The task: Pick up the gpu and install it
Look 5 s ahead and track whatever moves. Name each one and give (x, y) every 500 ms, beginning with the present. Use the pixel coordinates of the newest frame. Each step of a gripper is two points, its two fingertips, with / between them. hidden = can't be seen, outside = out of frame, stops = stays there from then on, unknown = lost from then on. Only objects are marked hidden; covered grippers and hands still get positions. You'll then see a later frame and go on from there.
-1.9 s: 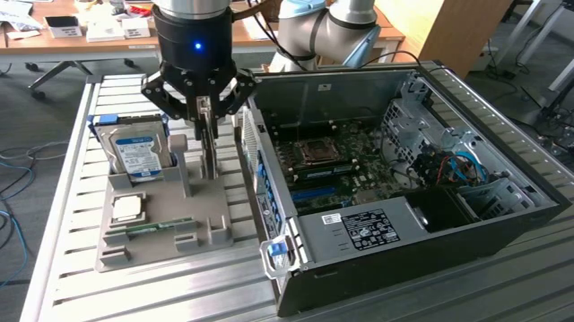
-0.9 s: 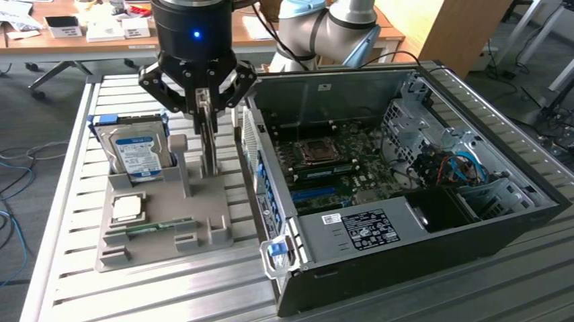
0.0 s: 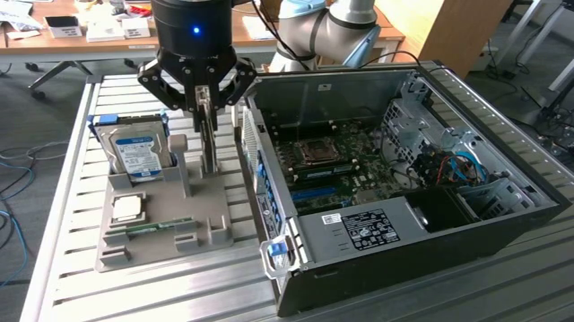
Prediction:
graphics card: (206, 131) (206, 131) (206, 131) (206, 129) (206, 126) (206, 123) (205, 120) (205, 118) stops
gripper: (212, 128)/(199, 129) (212, 128)/(199, 129) (212, 128)/(199, 129) (212, 127)/(199, 129) (212, 126)/(199, 127) (212, 122)/(198, 123) (211, 118)/(198, 119) stops

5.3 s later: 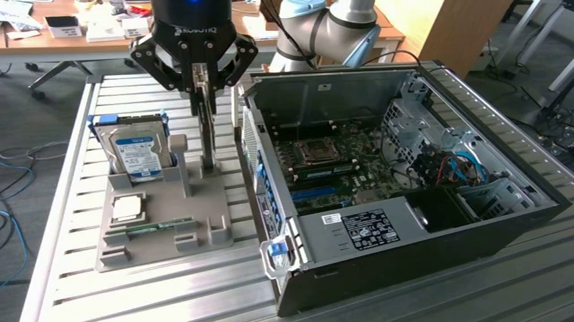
graphics card: (205, 114) (204, 106) (204, 102) (204, 101) (207, 101) (210, 100) (215, 100) (220, 99) (226, 99) (231, 98) (236, 98)
gripper: (211, 112)/(197, 114) (210, 106)/(196, 108) (210, 101)/(195, 102) (210, 101)/(195, 102) (211, 101)/(197, 102) (214, 100)/(200, 101) (218, 100)/(205, 101) (223, 99)/(210, 100) (229, 99)/(215, 100) (233, 98)/(220, 99) (238, 97)/(225, 98)

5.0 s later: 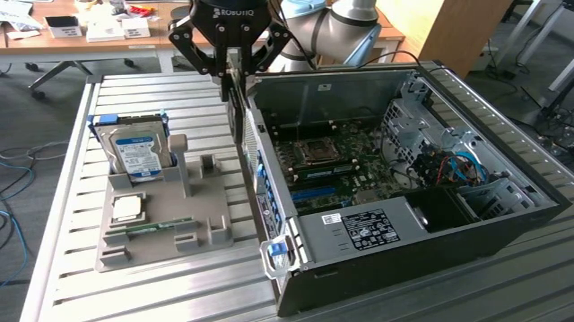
graphics card: (236, 98) (240, 97) (243, 97) (248, 96) (254, 96) (260, 95) (266, 95) (271, 95) (276, 95) (281, 95) (285, 94)
gripper: (238, 97)/(225, 98) (241, 97)/(228, 98) (245, 96)/(231, 97) (249, 96)/(236, 97) (254, 95)/(241, 96) (260, 95)/(248, 95) (266, 94)/(253, 95) (270, 93)/(257, 94) (274, 93)/(262, 94) (279, 92)/(267, 93) (284, 92)/(272, 92)

